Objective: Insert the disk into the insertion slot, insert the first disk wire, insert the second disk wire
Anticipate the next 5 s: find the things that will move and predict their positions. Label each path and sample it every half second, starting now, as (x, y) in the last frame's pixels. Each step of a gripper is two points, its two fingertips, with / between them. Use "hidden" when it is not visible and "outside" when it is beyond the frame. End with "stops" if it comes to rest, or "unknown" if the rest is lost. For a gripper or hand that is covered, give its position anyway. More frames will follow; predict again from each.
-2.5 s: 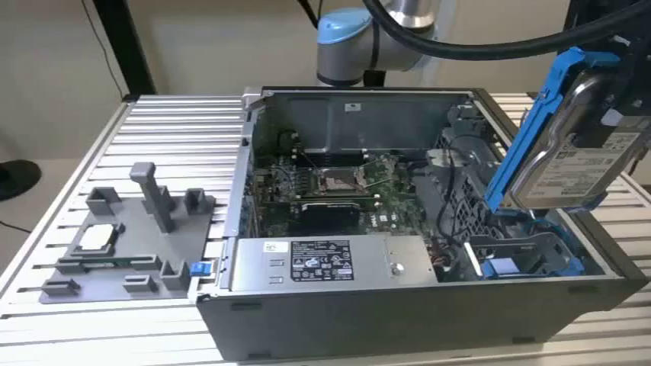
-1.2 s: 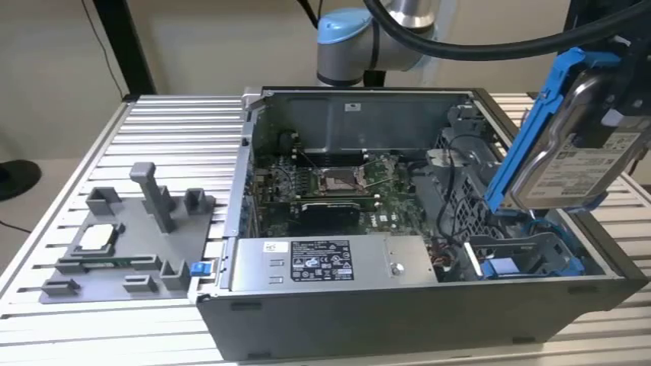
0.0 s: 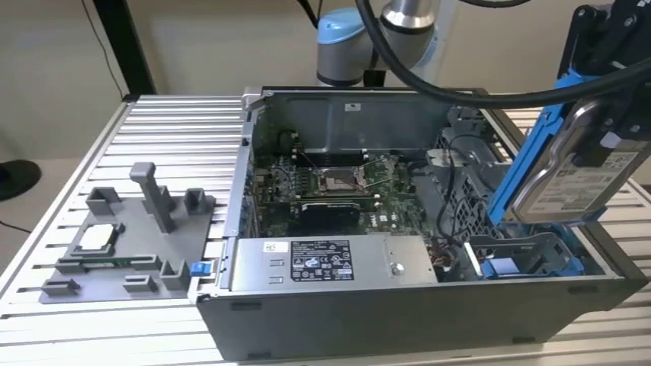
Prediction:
hard disk in blue caddy: (571, 155) (567, 163) (563, 171) (559, 178) (555, 185) (552, 189) (549, 193) (546, 197) (543, 201) (540, 205) (538, 209)
gripper: (573, 152)/(573, 152) (568, 160)/(568, 160) (563, 167)/(563, 167) (560, 173)/(560, 173) (559, 180)/(559, 180) (556, 186)/(556, 186) (554, 187)/(554, 187) (548, 190)/(548, 190) (544, 195)/(544, 195) (544, 199)/(544, 199) (540, 203)/(540, 203)

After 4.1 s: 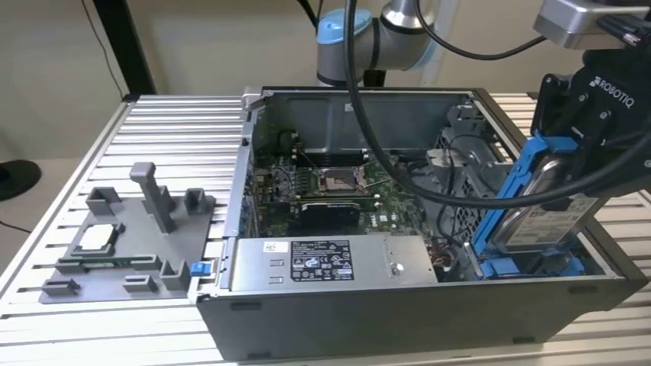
hard disk in blue caddy: (542, 202) (540, 206) (537, 210) (534, 215) (520, 240) (497, 280) stops
gripper: (543, 196)/(543, 196) (543, 199)/(543, 199) (539, 204)/(539, 204) (536, 209)/(536, 209) (522, 172)/(568, 234) (521, 171)/(567, 233) (516, 164)/(559, 223) (516, 163)/(554, 222) (515, 165)/(546, 224) (515, 171)/(539, 228) (515, 173)/(534, 231)

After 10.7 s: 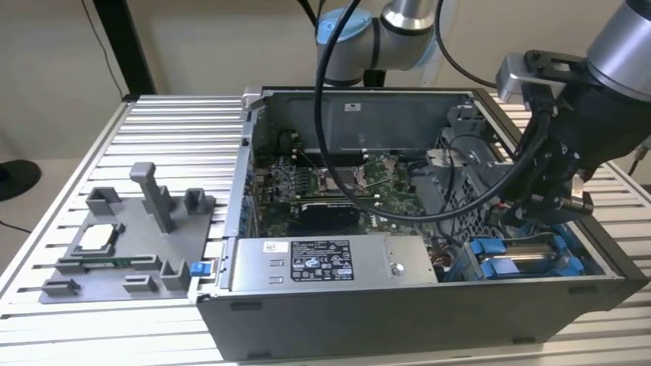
gripper: (512, 176)/(521, 234) (513, 176)/(523, 234) (522, 176)/(533, 234) (525, 179)/(537, 238) (520, 179)/(532, 239) (521, 180)/(533, 240) (519, 180)/(530, 240) (517, 208)/(519, 216) stops

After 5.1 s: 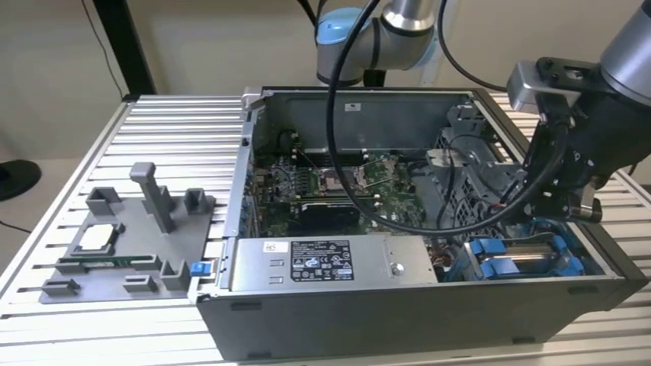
multicolored disk power wire: (497, 207) (500, 207) (503, 207) (509, 207) (510, 206) (511, 207) (513, 208) (515, 209) stops
gripper: (519, 212)/(519, 212) (521, 213)/(521, 213) (526, 212)/(526, 212) (534, 212)/(534, 212) (534, 213)/(534, 213) (536, 215)/(536, 215) (538, 216)/(538, 216) (542, 221)/(542, 221) (545, 226)/(545, 226) stops

